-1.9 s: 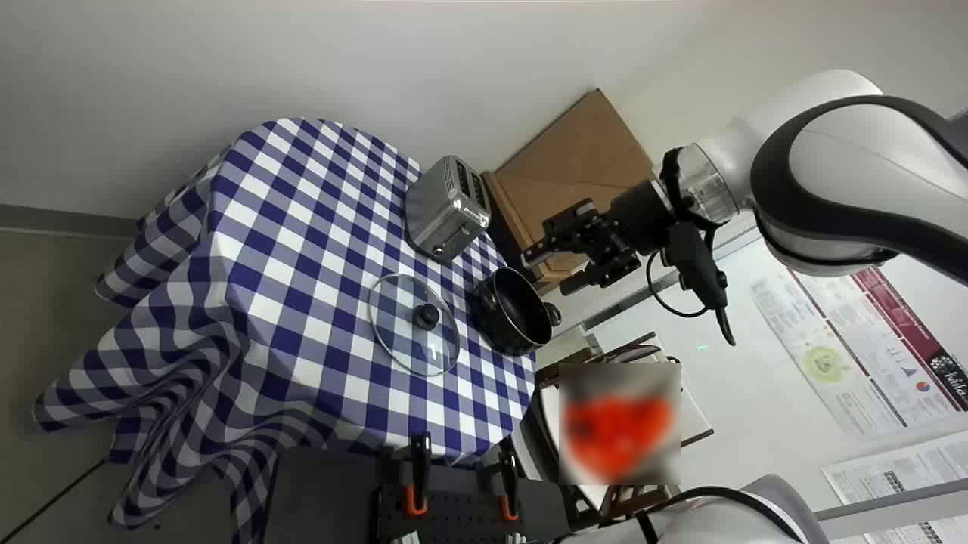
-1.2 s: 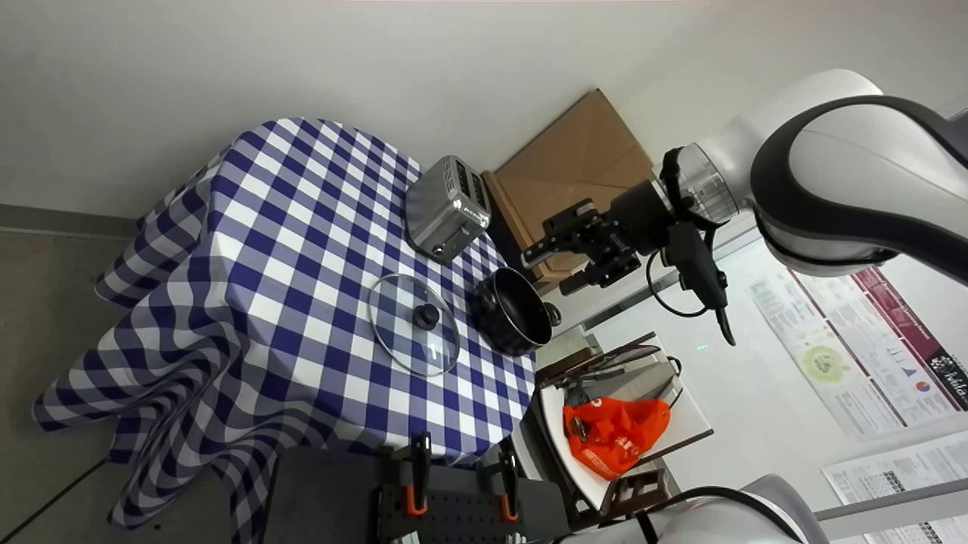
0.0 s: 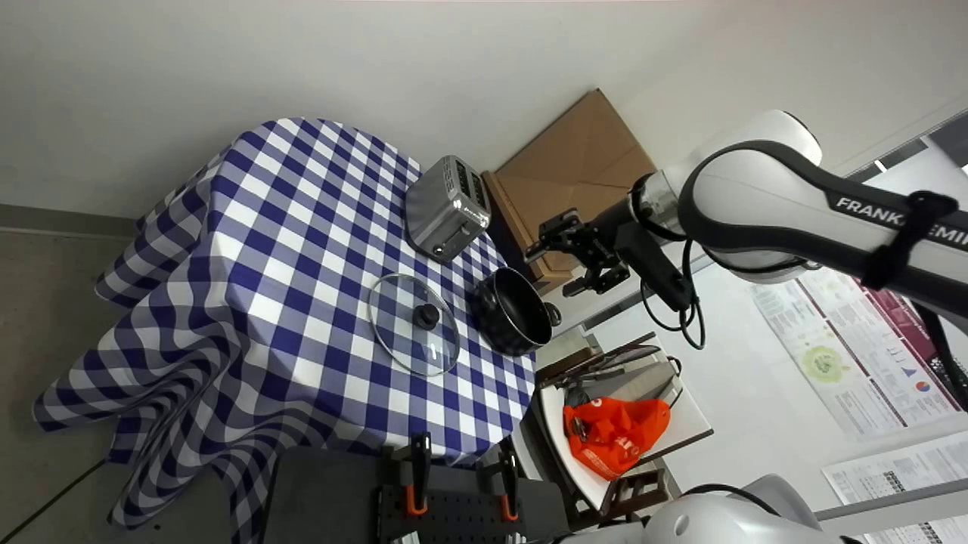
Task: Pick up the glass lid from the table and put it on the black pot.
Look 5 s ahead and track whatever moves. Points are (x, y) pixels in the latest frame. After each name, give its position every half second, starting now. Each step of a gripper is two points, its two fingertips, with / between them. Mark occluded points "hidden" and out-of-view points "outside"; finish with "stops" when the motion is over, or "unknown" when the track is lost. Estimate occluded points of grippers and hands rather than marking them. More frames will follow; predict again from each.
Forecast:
glass lid with black knob: (414, 325) (414, 325) (414, 325) (414, 325) (414, 325) (414, 325) (414, 325) (414, 323) (411, 317) (426, 306) (473, 285)
gripper: (563, 290)/(528, 259) (548, 293)/(516, 262) (528, 302)/(497, 274) (499, 308)/(467, 283) (476, 317)/(443, 295) (460, 321)/(427, 299) (443, 324)/(411, 303) (436, 320)/(416, 307) (436, 313)/(419, 303) (432, 302)/(415, 291) (467, 264)/(451, 251)

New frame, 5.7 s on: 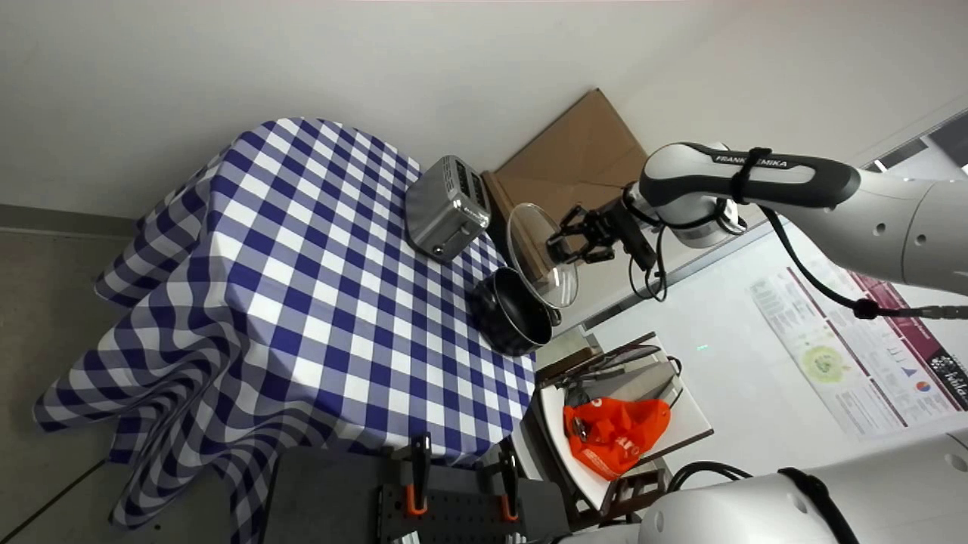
glass lid with black knob: (543, 255) (564, 283) (561, 292) (544, 292) (529, 299) (525, 302) (525, 304) stops
gripper: (564, 261)/(552, 245) (591, 295)/(580, 279) (578, 297)/(567, 282) (560, 295)/(549, 281) (546, 301)/(536, 288) (540, 302)/(529, 289) (541, 305)/(530, 291) (542, 309)/(531, 295) (540, 308)/(530, 294) stops

